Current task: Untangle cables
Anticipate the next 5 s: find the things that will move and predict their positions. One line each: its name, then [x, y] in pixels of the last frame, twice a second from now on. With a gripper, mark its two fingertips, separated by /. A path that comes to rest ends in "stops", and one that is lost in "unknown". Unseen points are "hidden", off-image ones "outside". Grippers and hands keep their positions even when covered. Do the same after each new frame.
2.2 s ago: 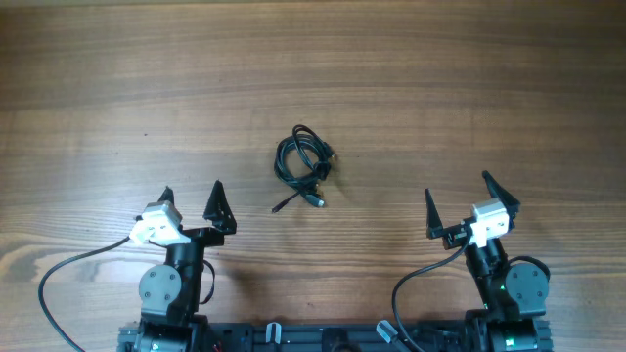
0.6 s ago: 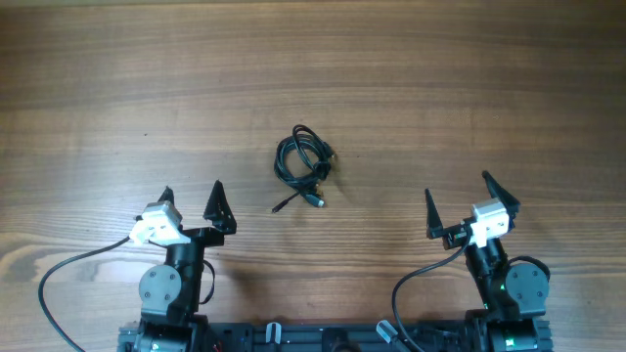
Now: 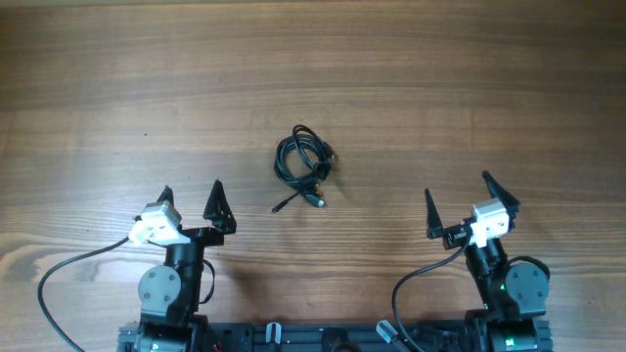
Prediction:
black cable bundle: [304, 164] [304, 164] [304, 164] [304, 164] [304, 164] [304, 164] [304, 164] [304, 164] [304, 164] [294, 163] [282, 161]
robot's left gripper: [170, 188]/[216, 182] [154, 178]/[202, 173] [113, 172]/[172, 161] [139, 134]/[200, 119] [213, 126]/[215, 126] [222, 141]/[222, 141] [230, 151]/[234, 149] [248, 153]/[280, 142] [279, 154]/[321, 143] [291, 166]/[292, 165] [266, 159]/[276, 157]

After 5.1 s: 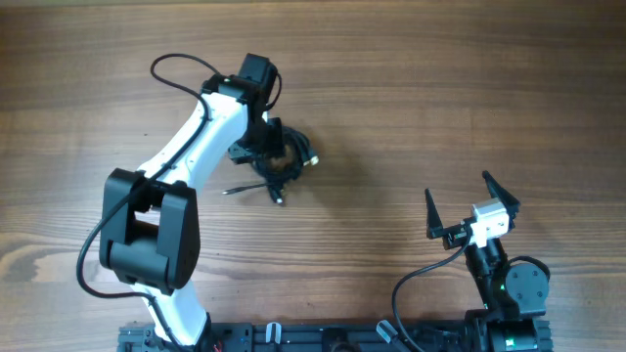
robot's left gripper: [255, 158]/[279, 155] [253, 151]/[294, 142] [269, 161]/[274, 161] [249, 162]/[286, 157] [243, 154]/[290, 146] [236, 126]/[287, 113] [245, 137]/[296, 125] [246, 136]/[297, 125] stops

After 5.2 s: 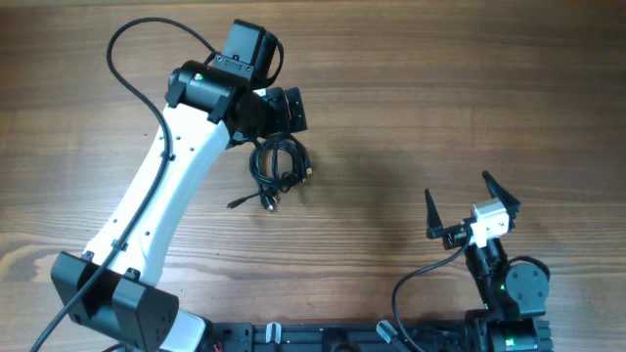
black cable bundle: [279, 169] [279, 169] [278, 166] [276, 154] [283, 149] [290, 144] [288, 144] [286, 145] [286, 145] [286, 143] [283, 139]
robot's left gripper: [248, 131]/[299, 120] [247, 134]/[298, 122] [270, 187]/[290, 184] [269, 159]/[269, 159] [263, 169]/[266, 169] [268, 167]/[268, 167] [262, 164]/[269, 163] [251, 141]/[282, 139] [262, 125]/[283, 123] [262, 133]/[273, 132] [259, 139]/[271, 138]
robot's right gripper: [428, 190]/[482, 173] [428, 190]/[482, 173] [428, 190]/[482, 173] [428, 190]/[482, 173] [428, 190]/[482, 173] [417, 195]/[455, 182] [419, 169]/[459, 160] [391, 147]/[418, 158] [364, 172]/[377, 179] [347, 174]/[363, 179] [341, 176]/[358, 181]

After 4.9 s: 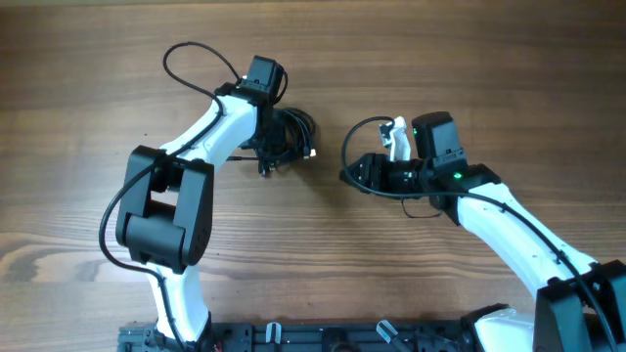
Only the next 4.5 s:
robot's left gripper: [258, 139]/[273, 138] [265, 139]/[266, 139] [267, 141]/[267, 141] [270, 144]/[277, 142] [267, 149]/[292, 140] [261, 125]/[290, 117] [284, 124]/[284, 124] [279, 131]/[279, 131] [277, 143]/[277, 143] [275, 142]/[275, 142]
robot's right gripper: [342, 176]/[359, 180] [343, 168]/[358, 174] [343, 167]/[358, 173] [332, 169]/[349, 173] [317, 157]/[336, 162] [316, 148]/[337, 154] [318, 149]/[339, 155] [318, 149]/[339, 155] [318, 149]/[339, 155] [314, 154]/[334, 162]

